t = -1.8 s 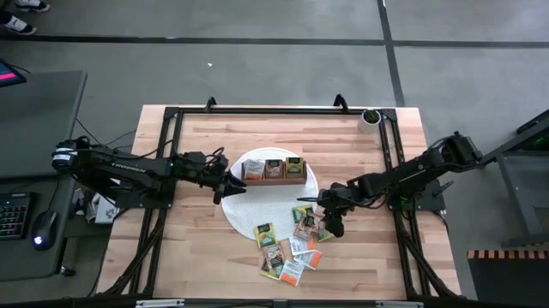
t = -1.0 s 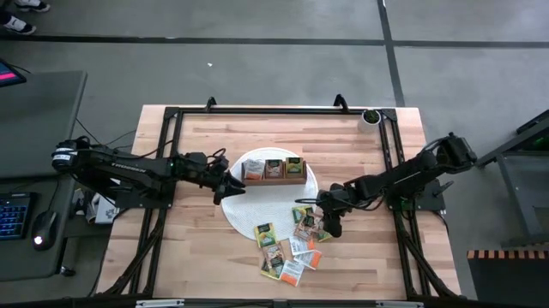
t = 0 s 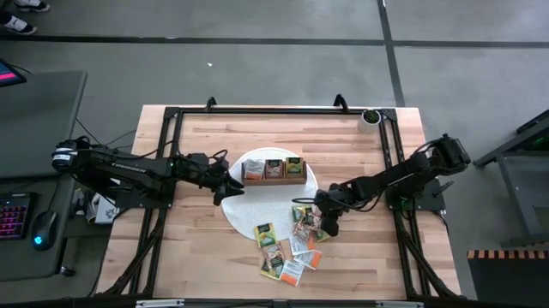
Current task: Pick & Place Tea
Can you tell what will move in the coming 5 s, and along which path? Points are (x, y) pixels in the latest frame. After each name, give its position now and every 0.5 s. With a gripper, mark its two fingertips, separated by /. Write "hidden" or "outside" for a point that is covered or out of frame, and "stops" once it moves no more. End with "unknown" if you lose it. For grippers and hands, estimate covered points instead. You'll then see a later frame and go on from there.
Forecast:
brown tea packet: (303, 230) (303, 230) (303, 230) (303, 230) (299, 230) (295, 229) (293, 228) (293, 228) (293, 228) (291, 230) (289, 231)
yellow-green tea packet: (303, 215) (303, 215) (302, 215) (302, 215) (299, 214) (295, 213) (294, 213) stops
yellow-green tea packet: (322, 231) (322, 231) (321, 231) (321, 231) (317, 233) (313, 234) (312, 234) (312, 234) (311, 235) (309, 237) (307, 238)
robot's left gripper: (244, 188)/(245, 193) (244, 188)/(245, 193) (244, 189)/(245, 194) (244, 190)/(244, 195) (247, 190)/(247, 193) (253, 198)/(253, 202) (265, 193)/(265, 197) (272, 197)/(274, 200) (272, 195)/(274, 198) (272, 197)/(274, 199) (275, 210)/(277, 212)
robot's right gripper: (321, 219)/(322, 219) (320, 216)/(320, 216) (317, 215)/(317, 215) (316, 222)/(316, 221) (312, 224)/(312, 224) (307, 219)/(308, 219) (317, 219)/(317, 219) (316, 219)/(316, 219) (314, 219)/(314, 219) stops

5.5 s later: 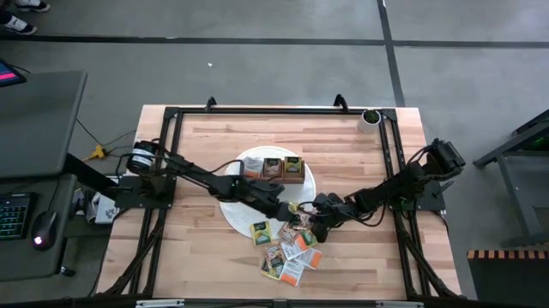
brown tea packet: (301, 221) (302, 220) (303, 219) (306, 219) (307, 218) (307, 217) (307, 216) (306, 216) (306, 216) (304, 214) (299, 209)
yellow-green tea packet: (307, 238) (307, 238) (309, 236) (312, 233) (315, 231) stops

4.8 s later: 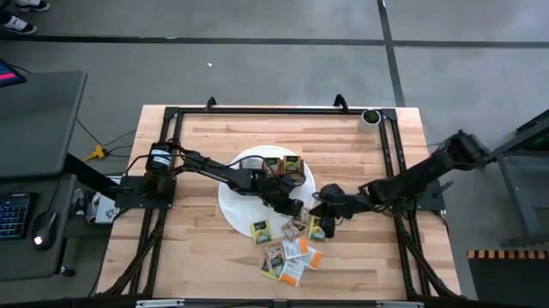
brown tea packet: (303, 213) (291, 200) (272, 177) (269, 156) (271, 164) (272, 166) stops
robot's left gripper: (298, 215)/(298, 215) (289, 204)/(289, 204) (265, 174)/(265, 174) (260, 151)/(260, 151) (260, 157)/(260, 157) (265, 161)/(265, 161) (269, 161)/(269, 161) (266, 163)/(266, 163) (262, 163)/(262, 163) (263, 163)/(262, 164) (262, 157)/(262, 165)
robot's right gripper: (309, 213)/(309, 213) (315, 202)/(315, 202) (315, 202)/(315, 202) (316, 198)/(316, 198) stops

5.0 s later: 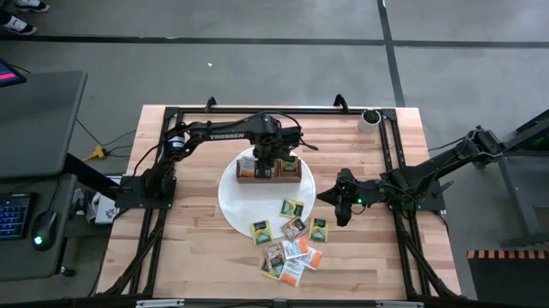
robot's left gripper: (262, 157)/(262, 165) (267, 156)/(268, 165) (277, 174)/(279, 183) (284, 202)/(287, 211) (293, 228)/(296, 237) (284, 236)/(287, 245) (288, 224)/(291, 231) (288, 225)/(291, 232) (294, 220)/(297, 229) (290, 223)/(292, 231) (289, 225)/(291, 233)
robot's right gripper: (316, 197)/(316, 197) (317, 197)/(317, 197) (320, 198)/(320, 198) (321, 199)/(321, 199) (321, 203)/(321, 203) (329, 207)/(329, 207) (334, 209)/(334, 209) (332, 206)/(332, 206) (331, 204)/(331, 204) stops

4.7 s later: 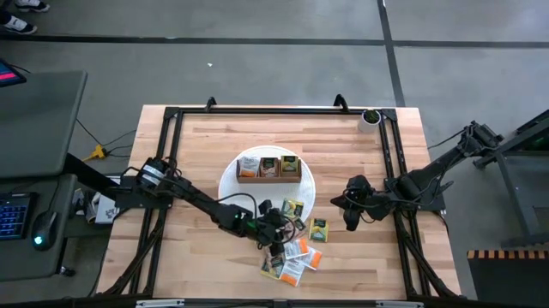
brown tea packet: (294, 228) (293, 228) (292, 224) (292, 224) (292, 224) (292, 224) (291, 224) (291, 224) (291, 224) (290, 220) (285, 206)
robot's left gripper: (289, 223)/(292, 231) (287, 224)/(289, 233) (283, 221)/(286, 229) (283, 221)/(286, 229) (283, 221)/(286, 228) (283, 221)/(286, 228) (283, 221)/(286, 229) (284, 221)/(287, 229) (284, 221)/(286, 230) (272, 209)/(274, 219) (252, 198)/(254, 207)
robot's right gripper: (331, 202)/(331, 202) (330, 202)/(330, 202) (322, 212)/(322, 211) (300, 226)/(304, 223) (298, 224)/(304, 221) (298, 225)/(304, 223) (296, 226)/(301, 225) (299, 227)/(299, 227) (298, 227)/(298, 227) (297, 226)/(297, 226) (298, 201)/(298, 201)

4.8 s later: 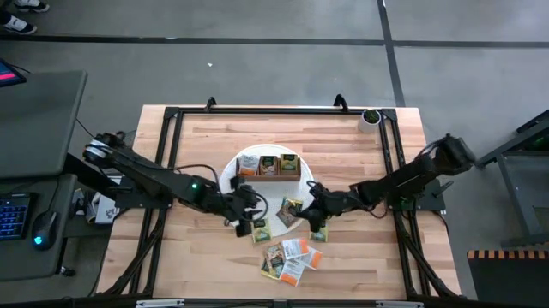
brown tea packet: (288, 216) (280, 190) (272, 163) (267, 150) (268, 157) (269, 162) stops
robot's left gripper: (261, 201)/(263, 210) (242, 195)/(244, 203) (228, 187)/(228, 194) (218, 184)/(217, 191) (217, 187)/(216, 193) (217, 187)/(216, 193) (217, 187)/(216, 193) (217, 187)/(215, 194) (217, 189)/(216, 195) (217, 192)/(217, 198) (224, 202)/(225, 208)
robot's right gripper: (296, 215)/(296, 215) (300, 177)/(300, 177) (286, 146)/(286, 146) (273, 149)/(273, 149) (273, 158)/(273, 158) (272, 162)/(272, 162) (273, 161)/(273, 161) (274, 165)/(274, 160) (270, 168)/(270, 168) (265, 195)/(265, 195) (266, 230)/(266, 230)

